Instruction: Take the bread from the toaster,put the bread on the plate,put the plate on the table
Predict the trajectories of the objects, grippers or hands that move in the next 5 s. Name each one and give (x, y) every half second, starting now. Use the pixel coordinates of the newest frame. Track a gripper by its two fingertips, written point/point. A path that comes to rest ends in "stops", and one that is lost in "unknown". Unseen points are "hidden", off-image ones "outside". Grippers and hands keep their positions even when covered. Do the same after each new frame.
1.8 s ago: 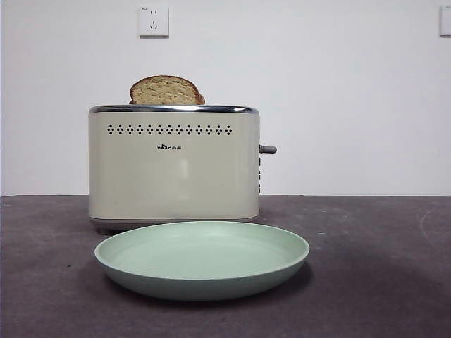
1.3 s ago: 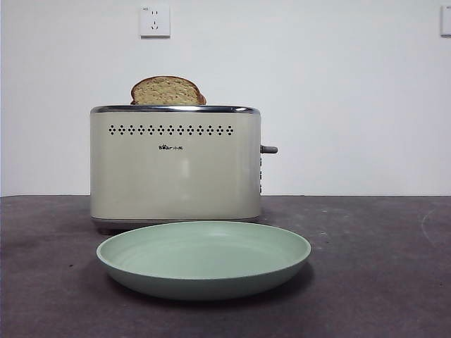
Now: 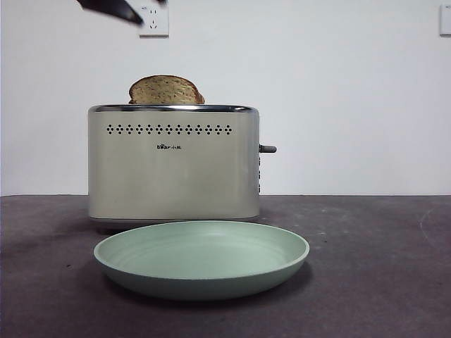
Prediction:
slice of bread with brown crust: (166, 113) (166, 113) (164, 107) hidden hidden (32, 0) (17, 0) (8, 0) (17, 0) (55, 0) (194, 18)
pale green plate: (204, 259) (204, 259) (204, 259) (204, 259) (204, 259) (204, 259) (204, 259) (204, 259) (209, 246) (214, 215) (221, 129)
left gripper: (142, 23)/(164, 3) (162, 84)/(173, 83) (162, 89)/(167, 92) outside outside outside outside outside outside outside outside
right gripper: outside outside outside outside (319, 105)/(362, 133) (303, 161)/(347, 186) (281, 210)/(326, 232) (283, 238)/(310, 247) (290, 227)/(304, 230) (295, 196)/(301, 198) (303, 121)/(309, 123)

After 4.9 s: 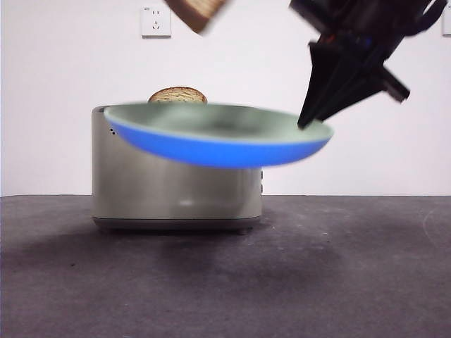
slice of bread with brown crust: (187, 0) (222, 87) (232, 113) (279, 138) (320, 192) (288, 242) (280, 254) stops
pale green plate: (218, 134) (231, 109) (242, 122) (283, 142) (326, 195) (292, 247) (285, 259) stops
left gripper: outside (176, 73)/(183, 59) (149, 69)/(169, 66) (109, 0)/(143, 21) outside outside outside outside outside outside outside
right gripper: (301, 127)/(307, 130) (313, 97)/(318, 99) (320, 97)/(325, 100) (357, 119)/(362, 120) (392, 172)/(406, 174) (359, 230)/(389, 236) (330, 101)/(385, 129) outside outside outside outside

